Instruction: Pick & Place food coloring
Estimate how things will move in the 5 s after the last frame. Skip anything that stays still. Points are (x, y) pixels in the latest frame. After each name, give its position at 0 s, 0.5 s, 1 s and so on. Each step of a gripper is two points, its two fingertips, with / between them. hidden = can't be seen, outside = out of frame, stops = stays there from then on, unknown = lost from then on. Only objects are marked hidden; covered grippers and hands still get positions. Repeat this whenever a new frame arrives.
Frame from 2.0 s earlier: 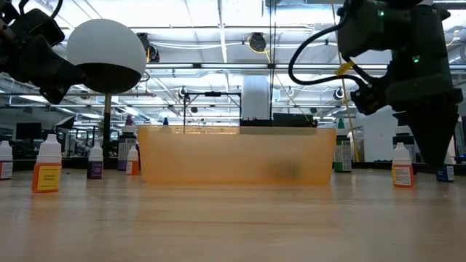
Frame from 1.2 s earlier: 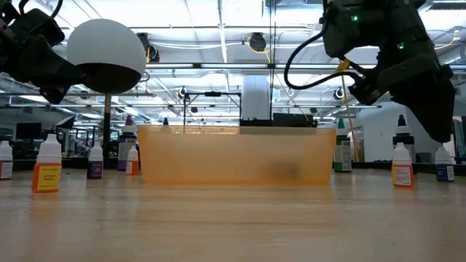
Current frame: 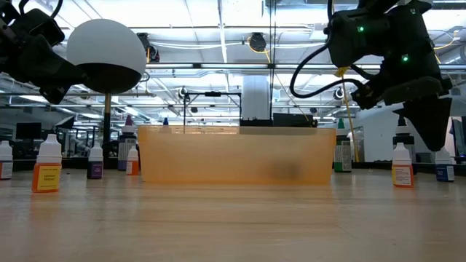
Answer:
robot's right gripper: (437, 148)/(439, 144) (440, 157)/(443, 153) (448, 179)/(451, 175) (445, 182)/(448, 178) (432, 183)/(433, 182) (342, 131)/(343, 132) (274, 66)/(276, 67) (257, 124)/(258, 125) (256, 169)/(256, 169) (253, 172)/(255, 171) (250, 141)/(256, 143)

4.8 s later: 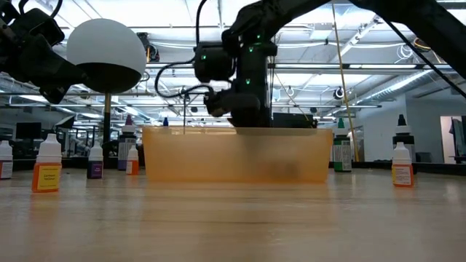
small yellow food coloring bottle: (402, 166) (402, 166) (402, 166) (405, 169) (418, 182) (427, 190) (426, 190) hidden hidden hidden hidden
robot's right gripper: (250, 162)/(255, 161) (277, 106)/(282, 111) (370, 94)/(367, 98) (399, 141)/(399, 145) (386, 146)/(389, 153) (365, 88)/(351, 109) (423, 167)/(392, 180) (450, 97)/(414, 133) outside outside outside

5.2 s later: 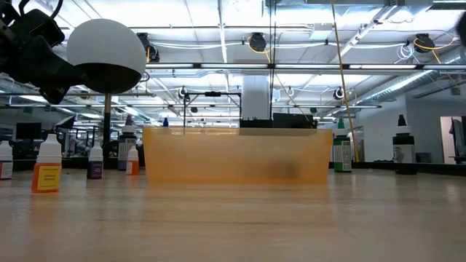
robot's right gripper: outside outside (348, 166)/(348, 166) outside outside outside outside outside outside outside outside

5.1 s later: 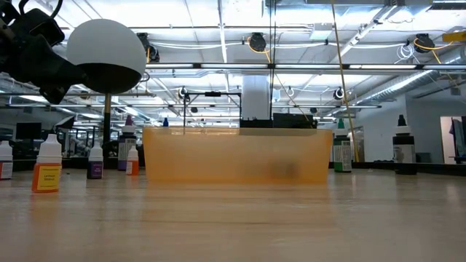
robot's right gripper: outside outside outside outside outside outside outside outside outside outside (377, 108)/(377, 110)

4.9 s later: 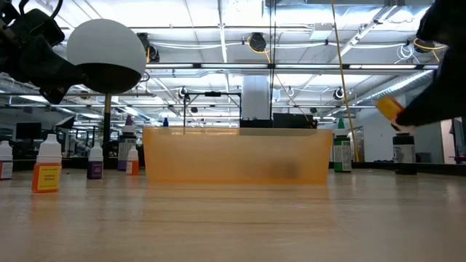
small yellow food coloring bottle: (395, 114) (328, 71) (295, 54) (268, 58) (250, 62) (241, 68) (229, 79) (224, 76) stops
robot's left gripper: (90, 79)/(88, 76) (57, 75)/(51, 72) (68, 65)/(63, 63) (82, 16)/(78, 14) (105, 9)/(103, 7) (137, 38)/(131, 32) (192, 54)/(178, 48) (225, 68)/(204, 63) (239, 76)/(224, 69) (234, 81)/(221, 77) (233, 80)/(219, 75)
robot's right gripper: (392, 119)/(391, 121) (322, 72)/(320, 74) (290, 61)/(288, 62) (263, 66)/(263, 68) (246, 69)/(247, 71) (241, 64)/(241, 65) (225, 89)/(226, 91) (221, 82)/(222, 84) stops

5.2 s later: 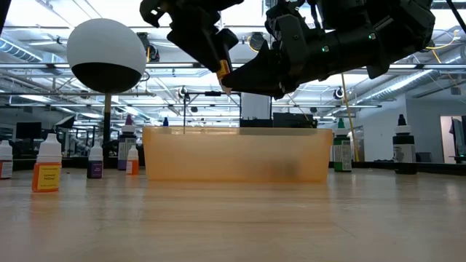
small yellow food coloring bottle: (224, 76) (222, 74) (213, 62) (210, 41) (206, 33) hidden hidden hidden hidden (202, 40) (202, 47)
robot's left gripper: (232, 77)/(222, 73) (230, 78)/(226, 76) (215, 63)/(212, 62) (219, 32)/(217, 30) (211, 25)/(209, 23) (212, 31)/(210, 29) (214, 33)/(212, 31) (214, 36)/(213, 35) (214, 40)/(213, 38) (213, 38)/(211, 36) (212, 46)/(211, 44)
robot's right gripper: (221, 83)/(222, 84) (221, 82)/(222, 84) (222, 83)/(225, 88) (232, 86)/(235, 90) (223, 43)/(228, 47) (214, 27)/(219, 35) (200, 35)/(206, 40) (203, 39)/(210, 42) (207, 41)/(214, 43) stops

